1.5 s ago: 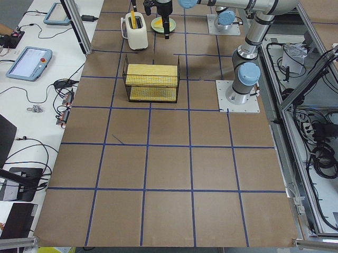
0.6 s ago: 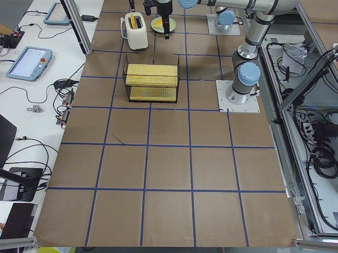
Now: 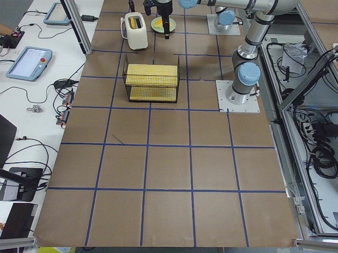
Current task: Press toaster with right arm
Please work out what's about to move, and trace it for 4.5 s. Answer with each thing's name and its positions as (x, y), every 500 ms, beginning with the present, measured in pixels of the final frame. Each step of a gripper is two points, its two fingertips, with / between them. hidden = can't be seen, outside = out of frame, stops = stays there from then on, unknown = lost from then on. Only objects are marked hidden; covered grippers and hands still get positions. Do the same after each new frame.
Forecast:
left gripper: (133, 15)/(134, 15) (131, 11)/(132, 11) (129, 6)/(130, 6) outside outside outside outside outside outside outside

